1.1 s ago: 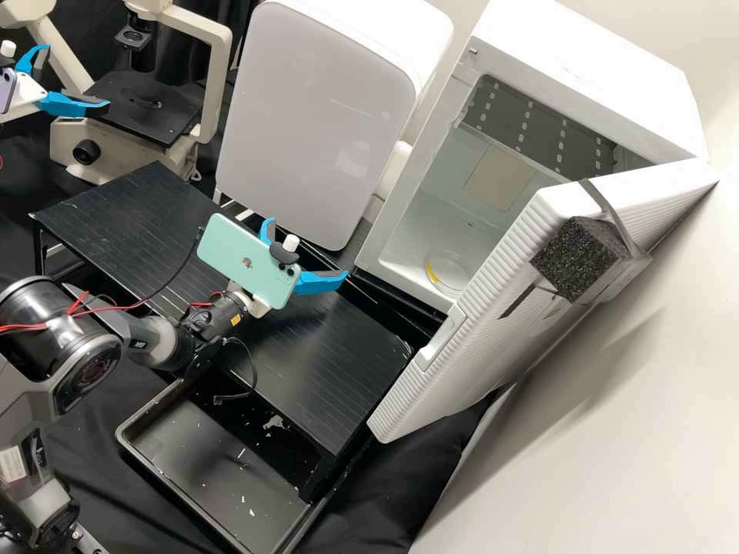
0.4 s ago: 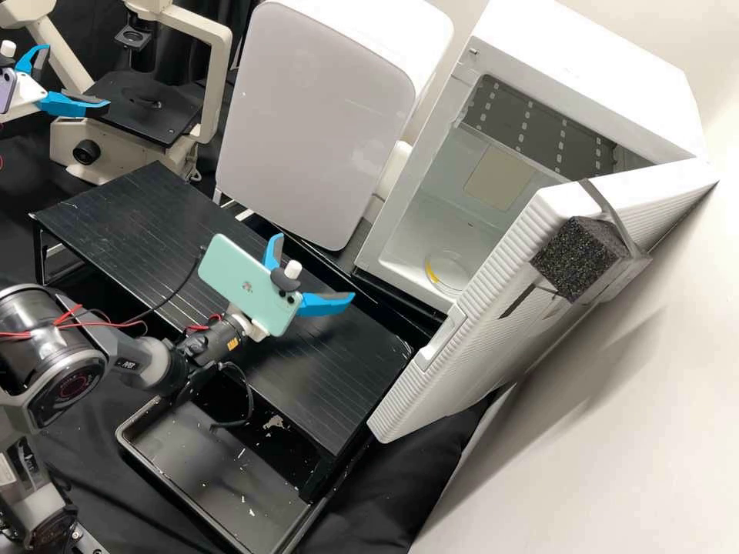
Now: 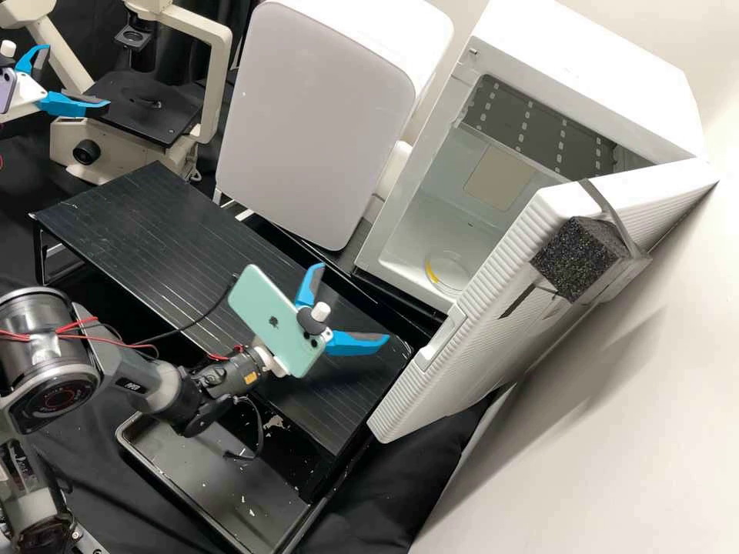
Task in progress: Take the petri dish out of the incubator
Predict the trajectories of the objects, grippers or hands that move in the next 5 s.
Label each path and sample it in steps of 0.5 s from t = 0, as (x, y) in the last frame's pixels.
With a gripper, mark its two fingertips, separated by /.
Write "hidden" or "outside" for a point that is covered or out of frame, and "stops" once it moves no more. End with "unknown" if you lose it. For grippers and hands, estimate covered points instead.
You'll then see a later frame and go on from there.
right gripper: (323, 264)/(389, 337) (386, 261)/(442, 338) (410, 248)/(464, 322) (419, 246)/(469, 313) (425, 242)/(474, 305) (420, 237)/(475, 302) (418, 235)/(475, 300) (415, 233)/(475, 298) (418, 235)/(473, 292) (423, 238)/(471, 284) (425, 241)/(469, 279)

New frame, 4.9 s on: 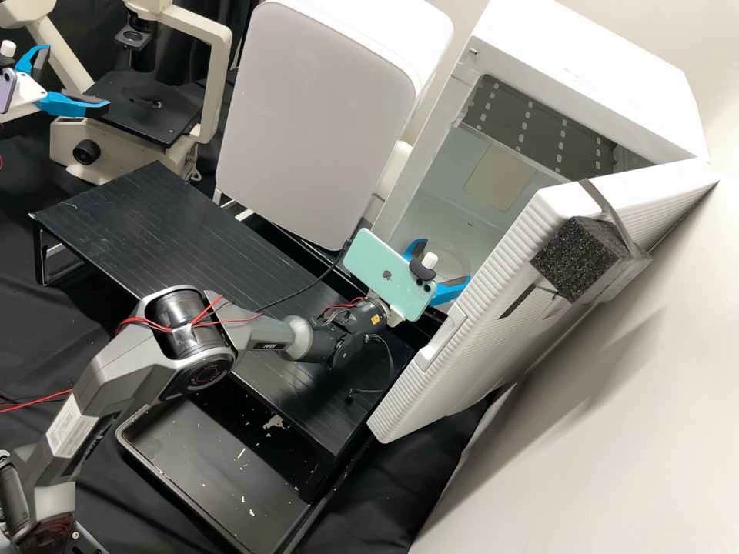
clear petri dish with yellow tape: (443, 265) (441, 267) (444, 272) (442, 277) (418, 276) (352, 274) (249, 264) (211, 274) (216, 276) (225, 278) (234, 280)
right gripper: (426, 240)/(470, 278) (422, 243)/(466, 282) (430, 247)/(468, 290) (428, 251)/(465, 296) (400, 249)/(444, 296) (331, 247)/(382, 287) (221, 242)/(281, 274) (181, 254)/(244, 277) (187, 255)/(248, 280) (196, 251)/(265, 286) (205, 247)/(281, 291)

